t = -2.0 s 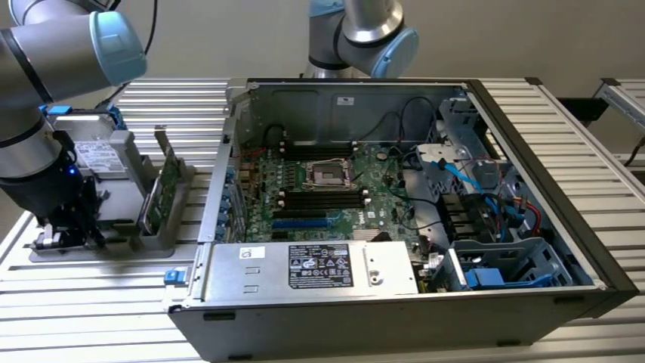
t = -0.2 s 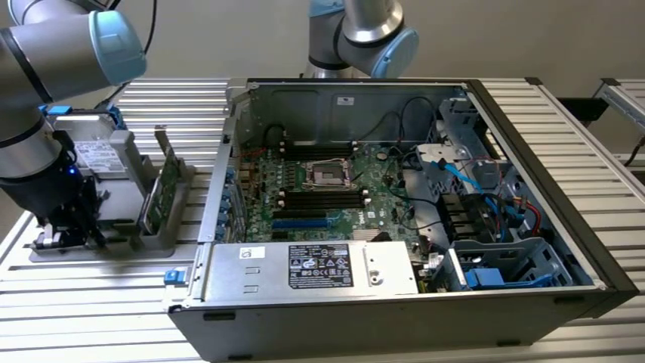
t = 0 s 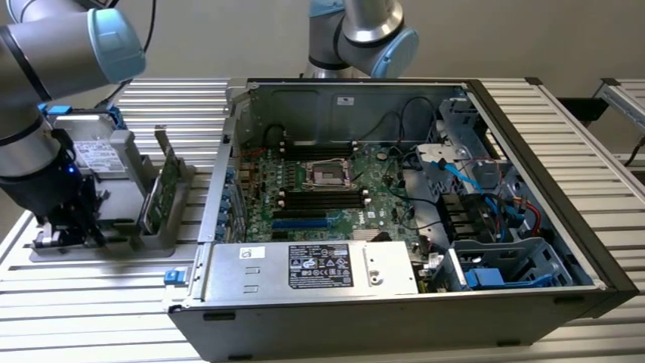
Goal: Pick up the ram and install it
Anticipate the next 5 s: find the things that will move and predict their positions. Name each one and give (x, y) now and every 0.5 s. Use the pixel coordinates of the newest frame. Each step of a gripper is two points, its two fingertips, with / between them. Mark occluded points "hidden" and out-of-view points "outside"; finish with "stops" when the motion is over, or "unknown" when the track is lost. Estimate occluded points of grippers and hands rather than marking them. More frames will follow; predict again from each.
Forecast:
green RAM stick: (86, 243) (85, 242) (83, 239) (81, 235) (79, 231) (76, 226) (75, 221) (75, 216) (75, 211) (76, 205) (81, 200)
gripper: (94, 242)/(93, 244) (93, 240)/(93, 242) (92, 237)/(91, 239) (90, 234)/(89, 236) (87, 231)/(87, 233) (85, 227)/(84, 229) (84, 223)/(83, 225) (83, 217)/(82, 219) (86, 211)/(85, 213) (90, 205)/(89, 207) (96, 200)/(95, 202)

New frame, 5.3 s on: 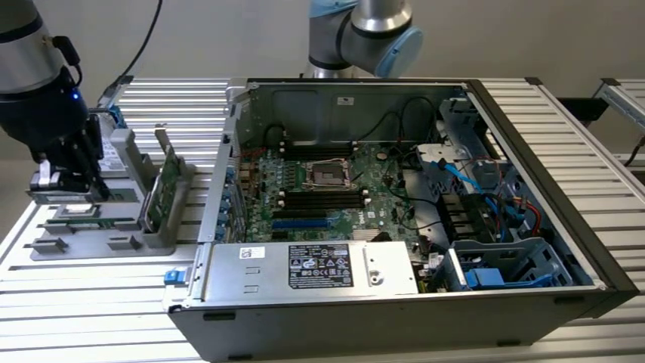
green RAM stick: (84, 197) (89, 189) (95, 181) (102, 174) (111, 166) (120, 158) (135, 150) (151, 143) (167, 135) (184, 129) (205, 129)
gripper: (99, 196)/(98, 198) (104, 188)/(103, 190) (111, 181)/(110, 183) (119, 174)/(119, 176) (128, 166)/(127, 169) (138, 158)/(137, 160) (151, 147)/(150, 149) (167, 136)/(166, 138) (185, 131)/(185, 133) (204, 129)/(204, 131) (223, 128)/(223, 130)

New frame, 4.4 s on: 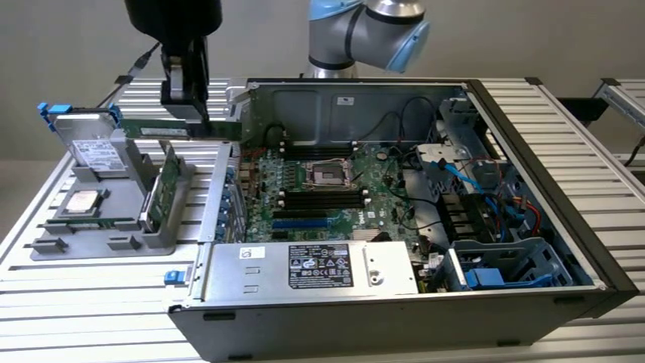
green RAM stick: (180, 129) (201, 129) (221, 129) (241, 129) (259, 129) (272, 132) (284, 134) (297, 136) (303, 136) (308, 135) (313, 134)
gripper: (200, 129)/(200, 131) (220, 128)/(219, 130) (238, 128)/(238, 130) (258, 128)/(258, 130) (277, 128)/(277, 130) (296, 132)/(297, 134) (310, 135)/(310, 137) (315, 136)/(315, 138) (318, 135)/(318, 137) (321, 133)/(321, 135) (326, 133)/(327, 135)

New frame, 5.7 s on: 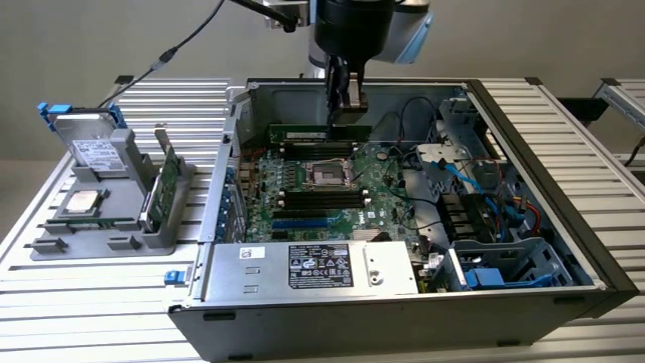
green RAM stick: (319, 133) (322, 134) (325, 136) (326, 137) (327, 138) (327, 140) stops

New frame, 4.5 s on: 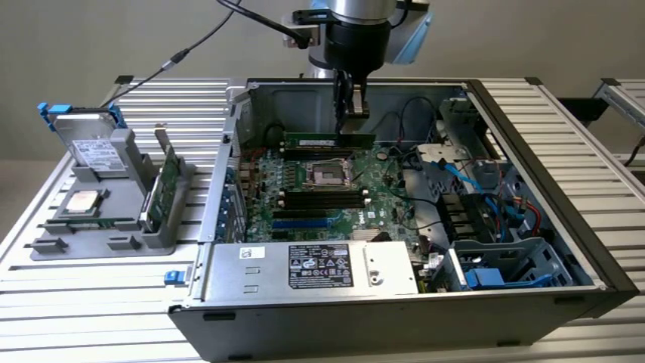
green RAM stick: (330, 141) (329, 144) (329, 146) (327, 151) (327, 155) (326, 160) (325, 164) (325, 169) (325, 173) (324, 178) (324, 183)
gripper: (342, 140)/(342, 142) (342, 141)/(342, 142) (340, 145)/(340, 146) (339, 149)/(339, 151) (338, 154)/(339, 155) (338, 158)/(338, 160) (338, 162)/(338, 164) (337, 167)/(337, 168) (336, 172)/(336, 173) (335, 177)/(335, 178) (334, 181)/(335, 183)

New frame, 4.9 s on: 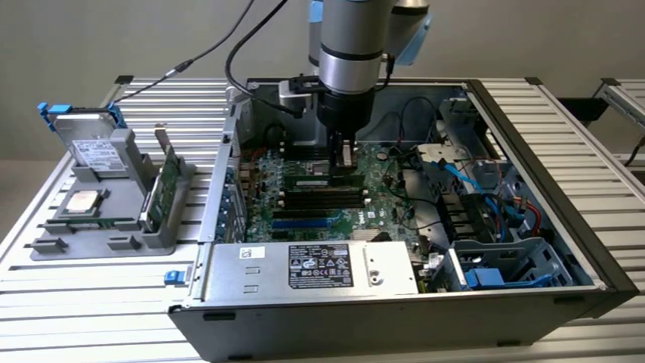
green RAM stick: (324, 183) (324, 186) (324, 189) (324, 191) stops
gripper: (335, 180)/(335, 182) (334, 184)/(334, 186) (334, 187)/(334, 188) (334, 189)/(334, 191) stops

